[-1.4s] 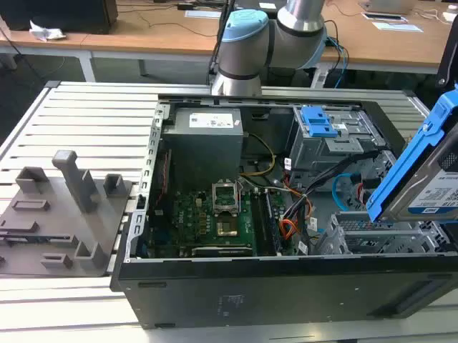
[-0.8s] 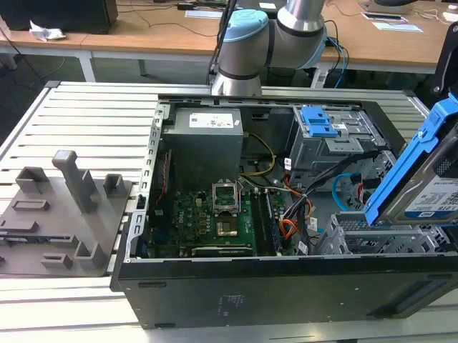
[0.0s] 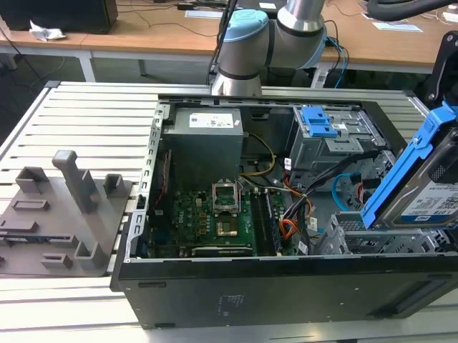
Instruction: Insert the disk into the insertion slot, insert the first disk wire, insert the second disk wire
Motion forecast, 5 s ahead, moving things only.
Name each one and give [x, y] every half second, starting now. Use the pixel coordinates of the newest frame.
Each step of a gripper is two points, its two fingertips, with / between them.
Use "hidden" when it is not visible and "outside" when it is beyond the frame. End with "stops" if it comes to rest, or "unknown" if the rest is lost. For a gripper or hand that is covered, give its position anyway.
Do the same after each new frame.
hard disk in blue caddy: [445, 171] [444, 174] [442, 177] [441, 180] [439, 182] [434, 179] [429, 174] [422, 176] [416, 179] [412, 179] [409, 182]
gripper: [426, 155]/[442, 175] [424, 158]/[439, 178] [422, 161]/[437, 181] [420, 163]/[434, 183] [418, 165]/[432, 185] [415, 166]/[429, 186] [408, 158]/[421, 176] [401, 160]/[414, 178] [397, 164]/[408, 182] [391, 164]/[402, 181] [388, 169]/[398, 186]

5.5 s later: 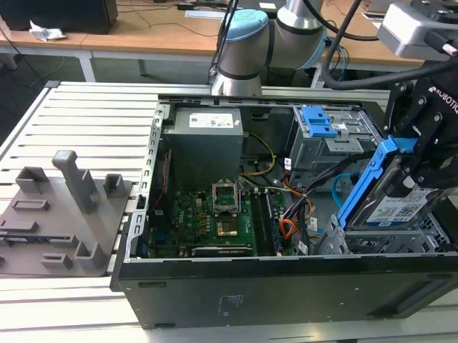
hard disk in blue caddy: [405, 187] [402, 191] [398, 197] [385, 213] [368, 237] stops
gripper: [385, 173]/[395, 190] [382, 178]/[392, 195] [379, 183]/[388, 200] [376, 186]/[386, 203] [376, 185]/[387, 205] [376, 186]/[386, 204] [380, 195]/[381, 195] [381, 195]/[381, 195] [392, 193]/[392, 194] [391, 200]/[391, 201] [386, 207]/[386, 207]

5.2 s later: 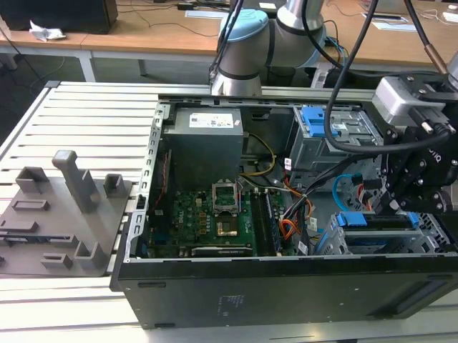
gripper: [384, 210]/[384, 210] [382, 213]/[382, 213] [382, 213]/[382, 213] [381, 211]/[383, 214] [378, 206]/[386, 220] [387, 202]/[398, 222] [392, 196]/[404, 216] [396, 192]/[408, 212] [396, 192]/[408, 212] [392, 185]/[403, 205] [385, 174]/[396, 192]

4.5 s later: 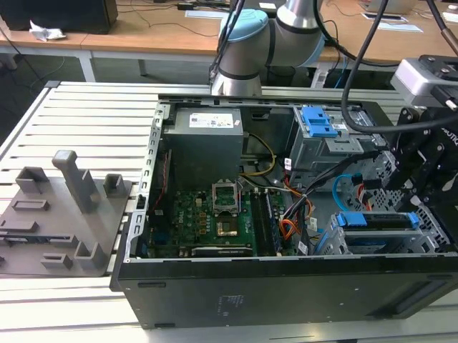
gripper: [392, 185]/[403, 205] [385, 174]/[396, 192] [382, 170]/[392, 187] [377, 165]/[387, 182] [372, 168]/[382, 185] [368, 174]/[377, 191] [369, 176]/[376, 190] [371, 181]/[373, 185] [371, 181]/[373, 186] [371, 181]/[376, 189] [371, 182]/[376, 190]

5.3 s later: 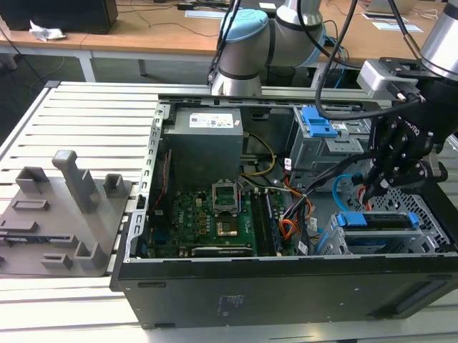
red power wire with black connector: [366, 195] [366, 196] [366, 196] [366, 197] [366, 197] [370, 201] [373, 203] [376, 204] [377, 204] stops
gripper: [372, 183]/[377, 191] [373, 184]/[378, 193] [374, 186]/[376, 191] [373, 185]/[377, 192] [374, 186]/[376, 191] [377, 192]/[380, 196] [380, 198]/[383, 203] [388, 198]/[391, 202] [390, 198]/[392, 202] [390, 199]/[393, 204] [391, 201]/[394, 206]

